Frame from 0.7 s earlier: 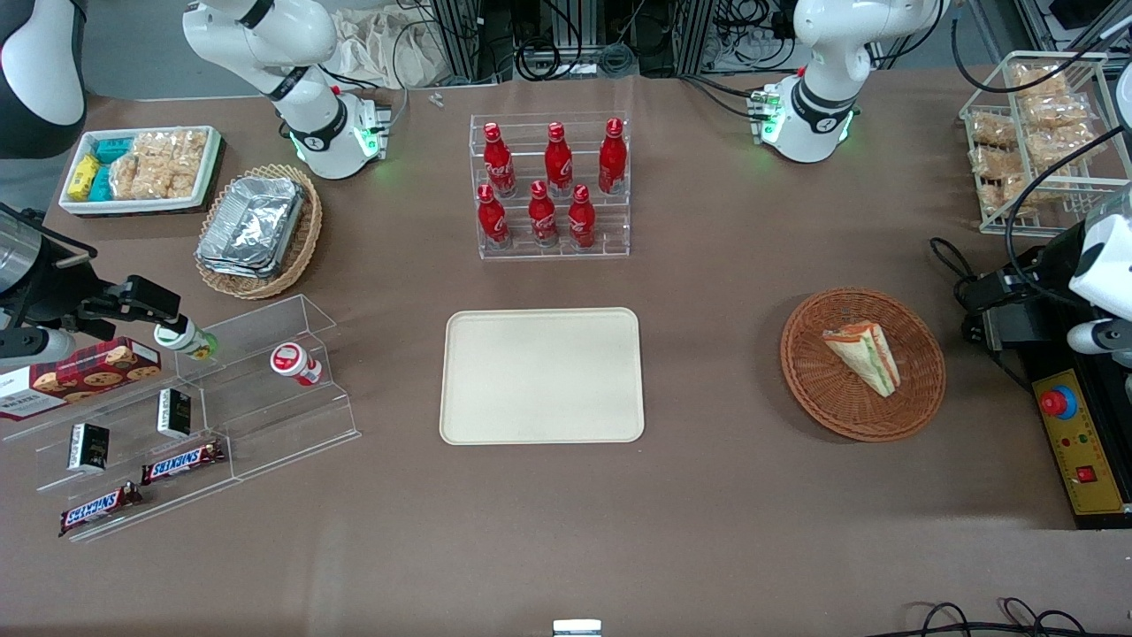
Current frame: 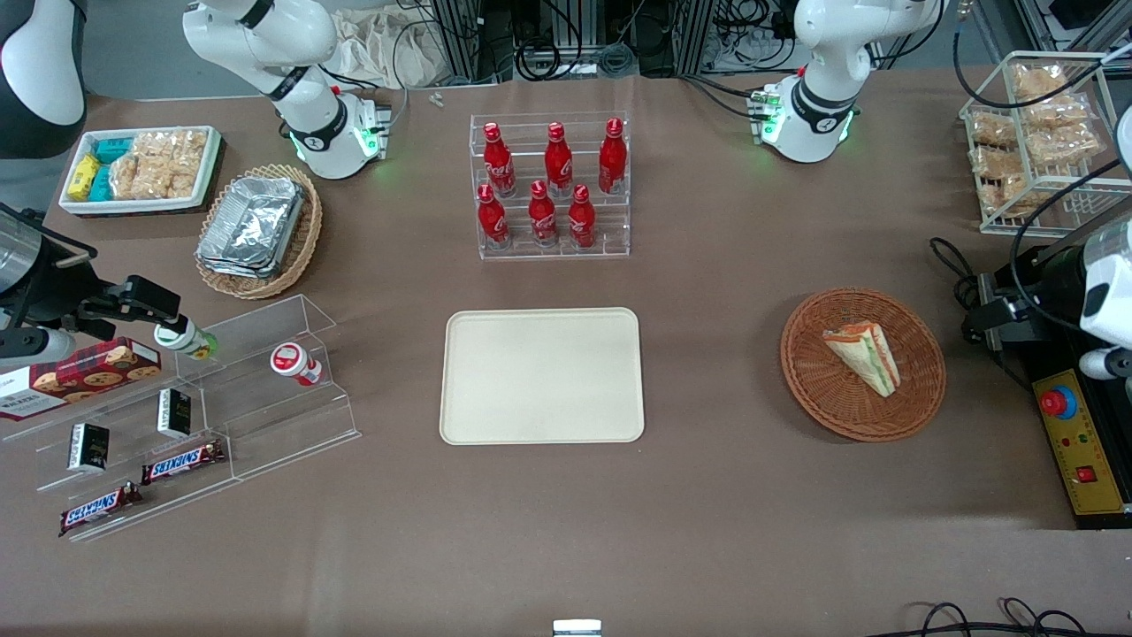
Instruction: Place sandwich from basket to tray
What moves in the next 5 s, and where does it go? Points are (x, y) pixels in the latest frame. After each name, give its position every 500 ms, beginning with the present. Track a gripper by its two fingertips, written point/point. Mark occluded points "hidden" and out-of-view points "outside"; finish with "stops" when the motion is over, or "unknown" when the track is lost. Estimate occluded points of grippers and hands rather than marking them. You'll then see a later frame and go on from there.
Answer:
gripper: (973, 328)/(1035, 306) (955, 372)/(991, 332) (911, 385)/(938, 343) (884, 395)/(911, 356) (861, 386)/(888, 349) (856, 379)/(883, 344) (864, 382)/(892, 346) (858, 364)/(888, 329) (857, 368)/(874, 347) (874, 363)/(880, 355) (889, 367)/(895, 361)

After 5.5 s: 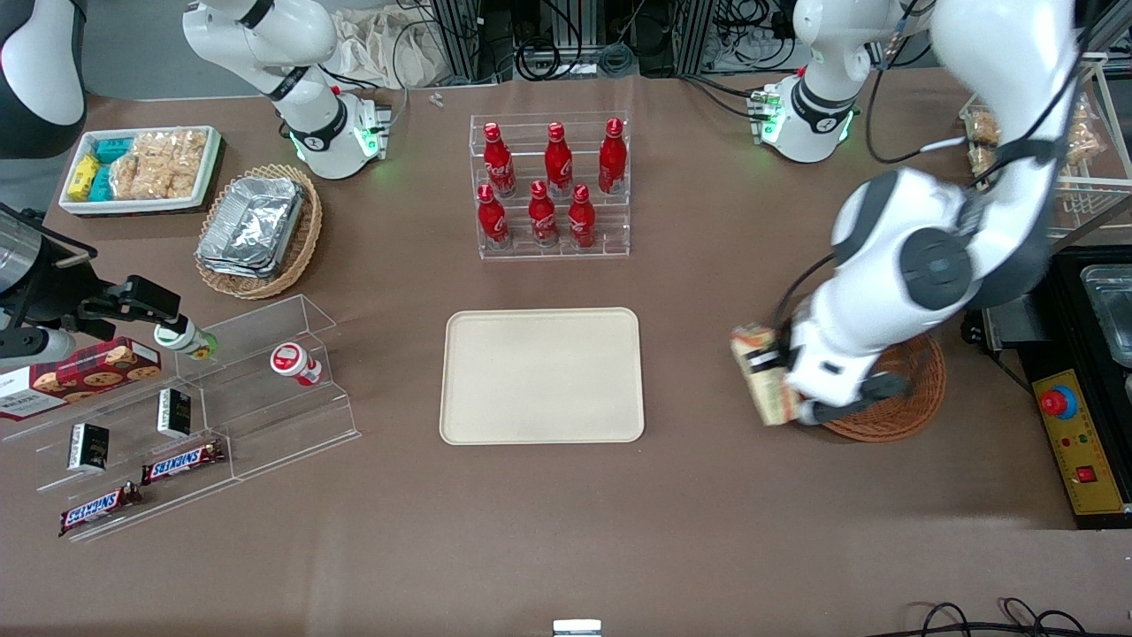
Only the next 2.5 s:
wrapped triangular sandwich: (764, 373) (651, 391) (615, 378) stops
gripper: (764, 369)/(772, 366) (632, 382)/(639, 382) (609, 369)/(618, 369) (592, 375)/(634, 376) (660, 422)/(712, 409) (872, 415)/(930, 392)

